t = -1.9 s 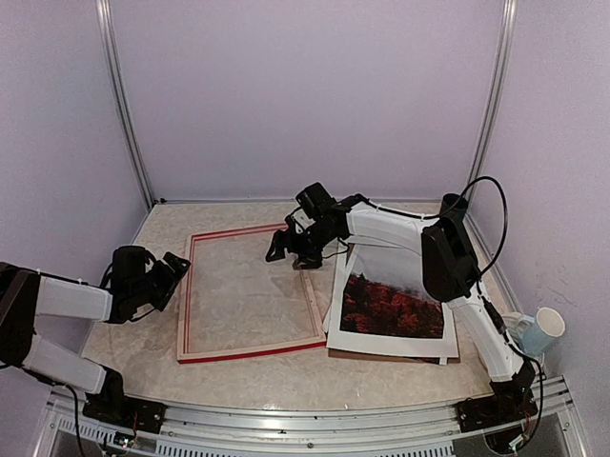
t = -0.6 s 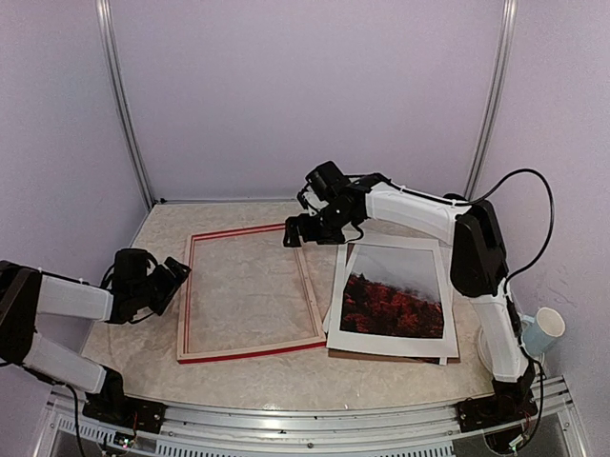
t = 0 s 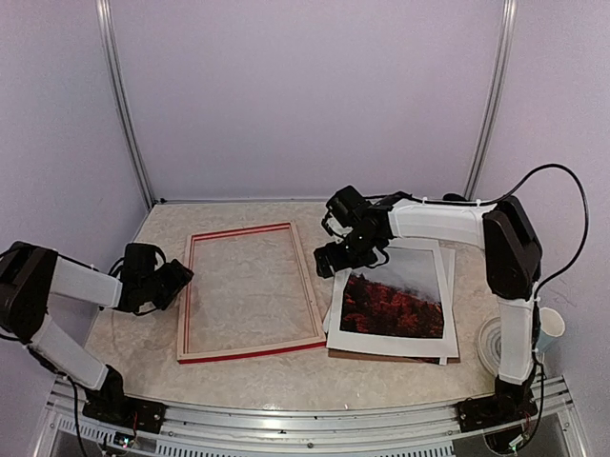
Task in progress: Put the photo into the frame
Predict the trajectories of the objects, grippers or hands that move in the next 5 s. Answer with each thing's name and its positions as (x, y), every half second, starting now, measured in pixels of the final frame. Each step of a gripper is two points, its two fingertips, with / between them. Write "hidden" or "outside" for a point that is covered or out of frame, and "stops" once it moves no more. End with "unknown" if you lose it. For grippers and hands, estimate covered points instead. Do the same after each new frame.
red wooden picture frame: (246, 288) (246, 288) (245, 280) (244, 273) stops
robot's left gripper: (175, 291)/(191, 273) (182, 284)/(191, 276) (186, 273)/(192, 268) (177, 258)/(185, 253) (171, 253)/(187, 243) (216, 236)/(244, 224) (290, 243)/(319, 238) (328, 266)/(357, 265) (340, 284)/(368, 285) (340, 291)/(367, 292) (340, 291)/(367, 292)
robot's right gripper: (318, 274)/(351, 264) (321, 270)/(354, 261) (332, 263)/(365, 256) (362, 262)/(394, 262) (395, 260)/(425, 268) (411, 273)/(441, 283) (426, 296)/(458, 308) (429, 310)/(462, 321) (428, 310)/(460, 322) (426, 307)/(456, 320) (427, 302)/(456, 316)

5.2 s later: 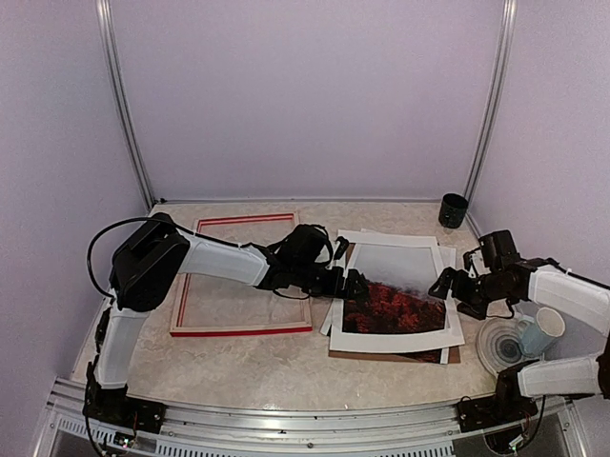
white mat board: (393, 290) (394, 290) (394, 289) (394, 288) (395, 285) (395, 279) (402, 265) (409, 238) (375, 213) (310, 196) (299, 248)
robot's left gripper: (341, 291)/(368, 292) (341, 292)/(368, 293) (341, 292)/(368, 292) (341, 292)/(368, 292) (341, 292)/(368, 292) (329, 282)/(355, 279) (309, 251)/(334, 244) (276, 247)/(302, 237) (229, 245)/(255, 232) (184, 247)/(209, 229) (177, 254)/(202, 235)
robot's right gripper: (430, 291)/(458, 307) (429, 288)/(451, 308) (430, 286)/(446, 306) (440, 286)/(448, 298) (442, 288)/(444, 292) (443, 284)/(443, 285) (446, 257)/(446, 257) (446, 228)/(446, 228) (402, 193)/(402, 193) (343, 172)/(343, 172) (339, 246)/(339, 246)

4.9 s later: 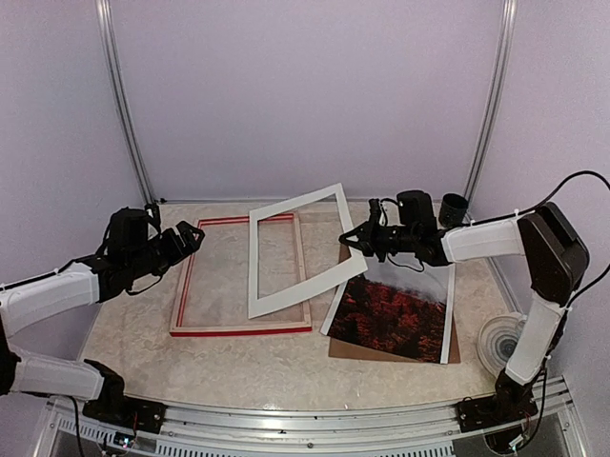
white mat board: (300, 247) (295, 255) (290, 259) (284, 261) (273, 263) (264, 264) (254, 265) (248, 266) (242, 267) stops
robot's left gripper: (177, 252)/(202, 233) (178, 257)/(204, 238) (181, 265)/(206, 247) (180, 270)/(206, 252) (180, 272)/(205, 254) (177, 278)/(202, 259) (170, 285)/(194, 265) stops
robot's right gripper: (340, 240)/(340, 240) (336, 253)/(336, 253) (333, 257)/(333, 257) (325, 258)/(326, 259) (311, 260)/(313, 262) (301, 262)/(304, 265) (291, 264)/(294, 266) (284, 266)/(287, 268) (277, 264)/(280, 267) (273, 270)/(280, 275) (269, 269)/(283, 278)

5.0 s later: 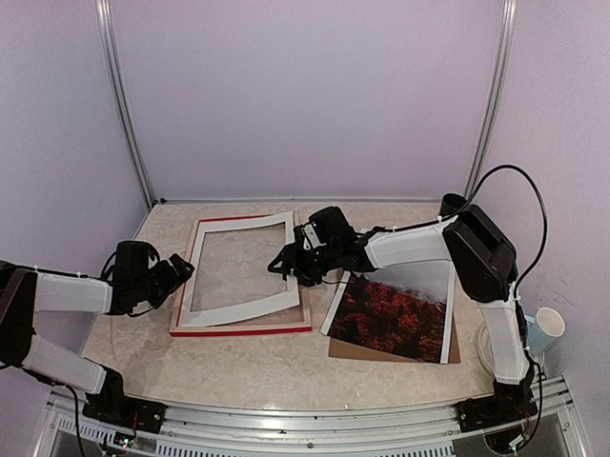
robot's left gripper: (170, 288)/(192, 267) (169, 288)/(192, 266) (169, 284)/(191, 263) (167, 279)/(188, 258) (173, 273)/(196, 253) (206, 260)/(233, 246) (247, 262)/(276, 256) (298, 269)/(328, 271) (326, 285)/(356, 292) (334, 299)/(363, 306) (335, 306)/(364, 314)
robot's right gripper: (269, 269)/(283, 278) (270, 270)/(293, 276) (283, 276)/(318, 278) (316, 264)/(351, 267) (347, 257)/(379, 262) (370, 258)/(401, 266) (410, 257)/(438, 271) (435, 271)/(459, 288) (437, 272)/(460, 289) (435, 274)/(456, 291) (433, 272)/(453, 290)

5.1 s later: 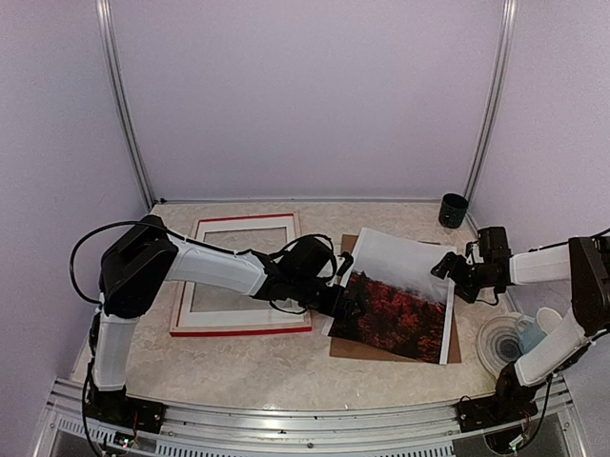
red forest photo: (396, 293) (398, 292) (399, 291) (399, 289) (395, 286) (385, 284) (375, 284) (367, 287) stops
robot's left gripper: (336, 306)/(364, 314) (337, 306)/(365, 314) (337, 306)/(366, 314) (338, 306)/(366, 314) (335, 295)/(365, 304) (366, 265)/(399, 281) (372, 253)/(407, 274) (363, 262)/(397, 284) (343, 269)/(377, 289) (335, 276)/(369, 295) (333, 271)/(367, 288)
robot's right gripper: (433, 270)/(453, 289) (433, 261)/(452, 280) (432, 266)/(444, 280) (434, 269)/(439, 274) (433, 271)/(435, 273) (423, 263)/(425, 266) (402, 243)/(406, 246) (378, 238)/(386, 245) (397, 249)/(413, 261) (409, 277)/(428, 290) (404, 280)/(421, 294)

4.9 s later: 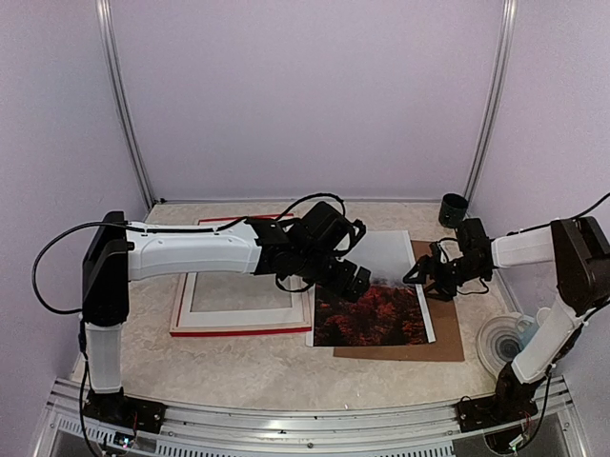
red forest photo: (367, 287) (367, 285) (364, 282) (356, 280) (355, 280) (355, 280) (355, 279) (355, 279) (355, 279) (352, 262) (343, 236)
robot's left gripper: (333, 271)/(368, 289) (329, 269)/(364, 285) (329, 266)/(364, 281) (313, 251)/(348, 257) (331, 256)/(361, 260) (340, 273)/(365, 276) (351, 277)/(365, 277) (360, 279)/(361, 278) (358, 279)/(358, 279) (369, 234)/(369, 234) (307, 229)/(307, 229)
robot's right gripper: (405, 280)/(423, 293) (399, 270)/(411, 287) (386, 248)/(394, 268) (368, 242)/(374, 263) (365, 243)/(371, 264) (364, 245)/(371, 266) (362, 246)/(369, 267) (361, 247)/(370, 267) (369, 237)/(382, 256) (397, 218)/(410, 237) (395, 226)/(408, 245)

